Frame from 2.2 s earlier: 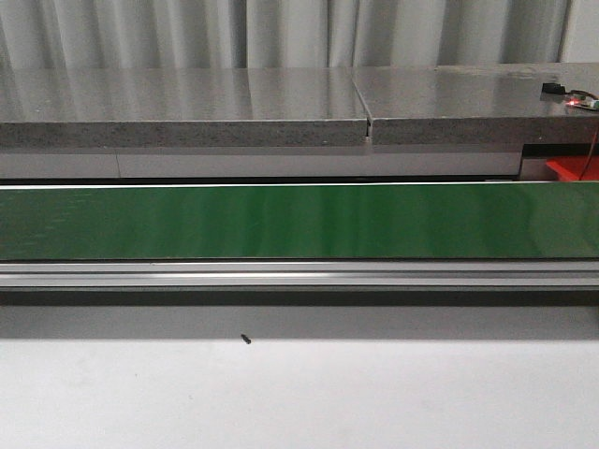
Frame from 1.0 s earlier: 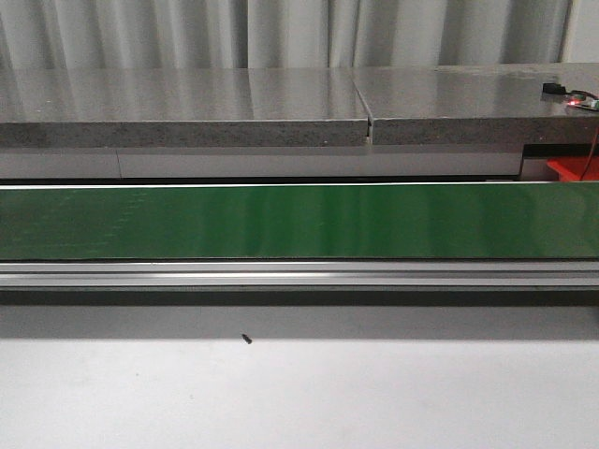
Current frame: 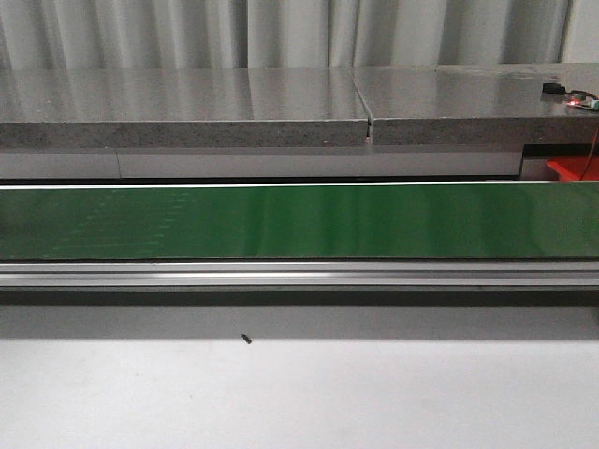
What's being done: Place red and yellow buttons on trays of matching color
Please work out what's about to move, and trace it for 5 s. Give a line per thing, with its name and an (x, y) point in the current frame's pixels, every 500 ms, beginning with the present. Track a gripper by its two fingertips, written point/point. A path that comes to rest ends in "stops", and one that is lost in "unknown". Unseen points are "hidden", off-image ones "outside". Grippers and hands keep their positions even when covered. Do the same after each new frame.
red mushroom push button: hidden hidden hidden hidden (19, 184) (43, 184) (66, 184) (92, 183) (119, 183) (147, 182) (174, 182)

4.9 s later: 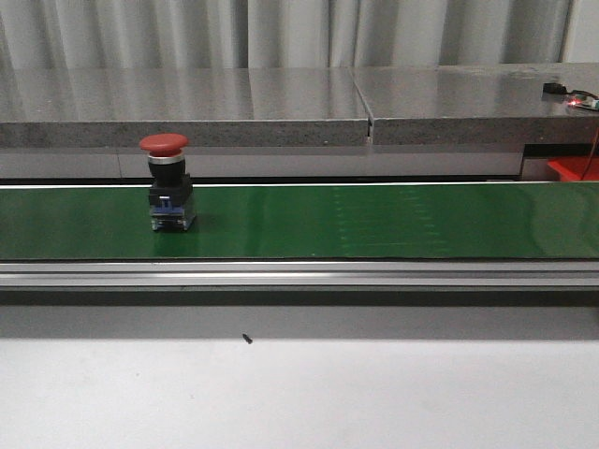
red mushroom push button: (168, 182) (195, 182) (222, 182) (249, 182) (274, 182) (301, 182) (330, 181) (359, 181) (388, 181) (416, 181) (444, 181)
red push button with yellow tab: hidden hidden hidden hidden hidden hidden hidden (8, 184) (23, 184) (47, 184) (71, 183)
robot's right gripper: outside outside outside outside outside outside outside outside outside (580, 46)/outside (468, 123)/(515, 122)

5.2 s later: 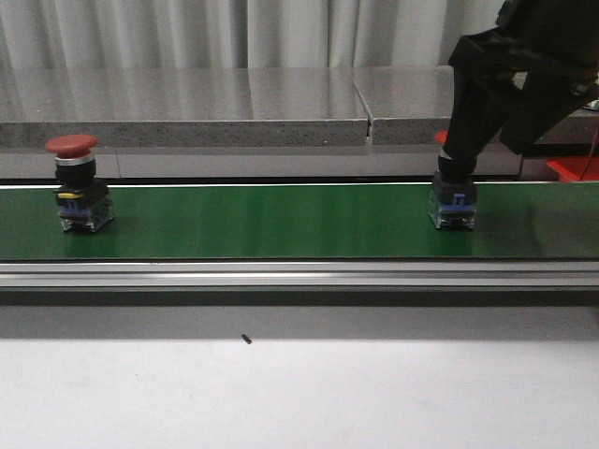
red push button with yellow tab: (81, 183) (106, 183) (132, 183) (158, 182) (189, 182) (219, 182) (247, 182) (276, 182) (301, 182) (327, 181) (358, 181)
robot's right gripper: (464, 146)/(510, 142) (458, 173)/(501, 168) (477, 163)/(507, 161) outside outside outside outside outside outside outside (517, 78)/(572, 87)

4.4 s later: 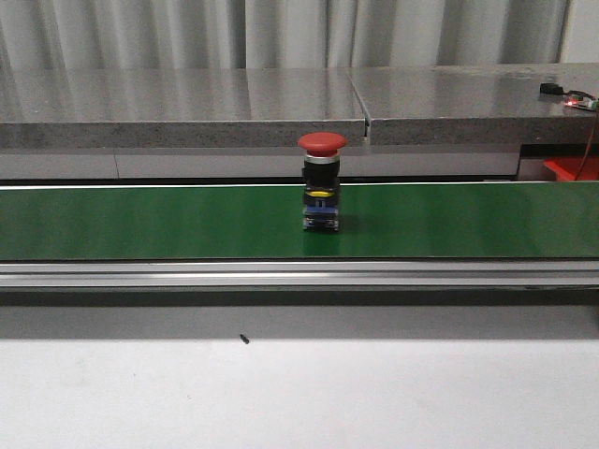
red push button with yellow tab: (321, 181) (352, 181) (379, 181) (408, 181) (434, 181) (467, 138) hidden hidden hidden hidden hidden
robot's right gripper: outside (540, 78)/(596, 87) (442, 91)/(495, 96) (417, 157)/(467, 158) (406, 152)/(455, 151) (429, 152)/(458, 151) outside outside outside outside outside

